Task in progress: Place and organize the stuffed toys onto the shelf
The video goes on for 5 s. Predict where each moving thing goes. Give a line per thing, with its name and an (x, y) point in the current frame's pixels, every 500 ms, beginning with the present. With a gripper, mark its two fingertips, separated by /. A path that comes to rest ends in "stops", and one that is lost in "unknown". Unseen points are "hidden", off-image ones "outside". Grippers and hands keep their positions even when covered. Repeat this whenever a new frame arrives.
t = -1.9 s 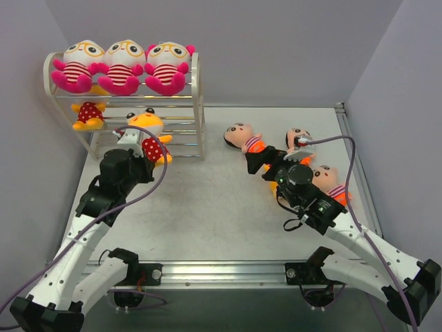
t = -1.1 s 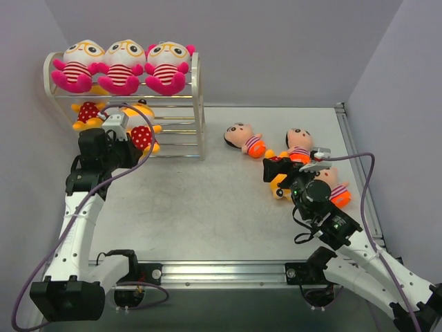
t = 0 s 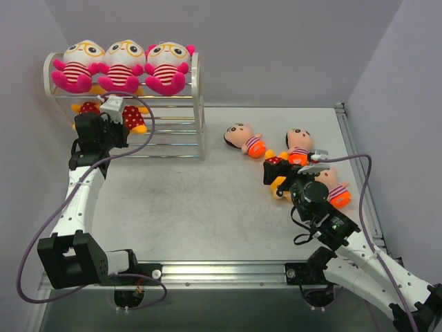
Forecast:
robot's left gripper: (128, 130)/(128, 130) (124, 125)/(124, 125) (125, 127)/(128, 128) (116, 124)/(128, 127) (105, 127)/(125, 126) (106, 136)/(119, 125) (110, 132)/(119, 120) (117, 129)/(123, 119) (119, 122)/(119, 122) (112, 120)/(112, 120) (122, 119)/(122, 119)

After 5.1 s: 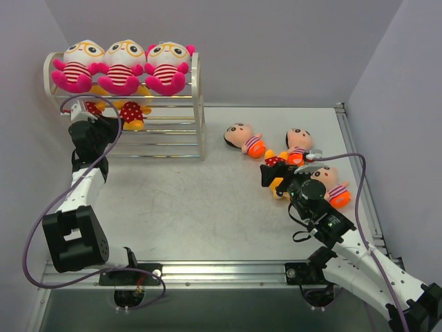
yellow frog plush in polka-dot dress: (132, 103) (131, 102) (129, 103) (128, 103) (124, 104) stops
robot's left gripper: (122, 119)/(122, 119) (118, 118)/(118, 118) (116, 121)/(118, 119) (107, 122)/(118, 114) (94, 131)/(112, 119) (89, 141)/(110, 131) (73, 128)/(100, 119) (80, 147)/(111, 142) (104, 168)/(132, 165) (98, 167)/(126, 163) (82, 173)/(111, 164)
robot's right gripper: (262, 165)/(286, 166) (261, 166)/(285, 166) (261, 166)/(285, 167) (260, 166)/(284, 167) (260, 167)/(284, 167) (261, 166)/(285, 166) (266, 162)/(291, 164) (274, 156)/(301, 162) (282, 164)/(304, 174) (282, 170)/(298, 187) (283, 177)/(289, 184)

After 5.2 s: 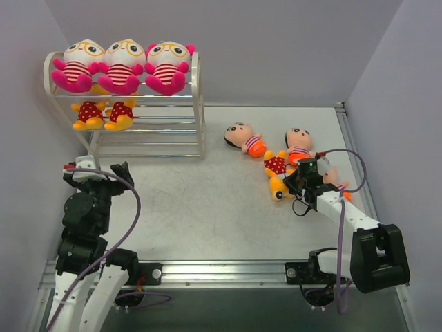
yellow frog plush in polka-dot dress: (279, 176) (258, 186) (224, 191) (210, 185) (207, 185) (202, 179) (196, 174) (188, 167) (167, 149) (163, 138) (165, 121)
robot's left gripper: (97, 166)/(125, 162) (137, 162)/(161, 167) (158, 167)/(178, 175) (173, 174)/(189, 181) (186, 178)/(199, 183) (194, 181)/(195, 181) (187, 182)/(188, 182) (175, 174)/(176, 173) (156, 163)/(156, 162) (154, 150)/(154, 149) (158, 130)/(158, 129)
robot's right gripper: (285, 181)/(286, 182) (264, 189)/(267, 189) (228, 189)/(230, 187) (219, 185)/(221, 183) (216, 185)/(218, 182) (214, 186)/(221, 178) (216, 183)/(238, 166) (219, 182)/(243, 170) (223, 179)/(247, 169) (237, 175)/(262, 166) (246, 174)/(270, 166)

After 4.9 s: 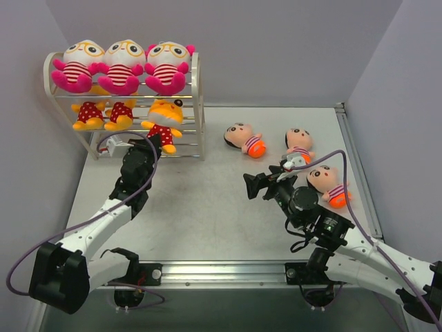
yellow frog plush in polka-dot dress: (164, 124) (167, 113) (166, 106) (160, 103) (161, 103) (162, 103) (168, 110) stops
robot's left gripper: (157, 135)/(157, 135) (162, 124)/(163, 123) (160, 116)/(160, 115) (154, 115)/(155, 113) (153, 118)/(156, 112) (149, 118)/(153, 109) (147, 121)/(152, 110) (141, 130)/(149, 115) (122, 129)/(142, 120) (130, 125)/(152, 125) (137, 120)/(158, 121)

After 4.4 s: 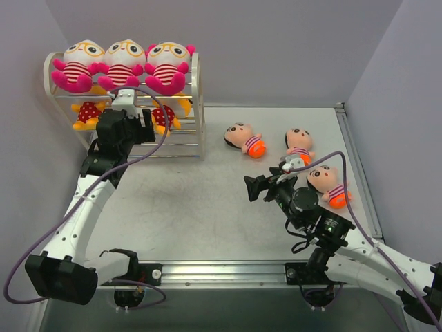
yellow frog plush in polka-dot dress: (170, 111) (170, 111) (170, 111) (168, 111) (156, 109) (151, 105) (154, 103) (157, 104) stops
robot's left gripper: (129, 124)/(152, 124) (135, 119)/(156, 120) (140, 117)/(159, 118) (149, 114)/(150, 114) (139, 119)/(139, 119) (134, 113)/(134, 113) (140, 112)/(140, 112) (144, 118)/(144, 118) (141, 122)/(145, 117) (135, 124)/(144, 114) (121, 129)/(138, 121)

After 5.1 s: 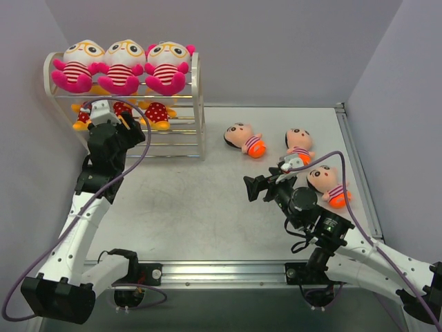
robot's left gripper: (118, 129)/(138, 123) (126, 131)/(140, 130) (142, 120)/(153, 120) (139, 123)/(150, 123) (134, 115)/(150, 114) (145, 118)/(165, 117) (149, 115)/(168, 114) (157, 118)/(164, 118) (166, 118)/(167, 118) (166, 117)/(173, 119) (153, 110)/(170, 113)

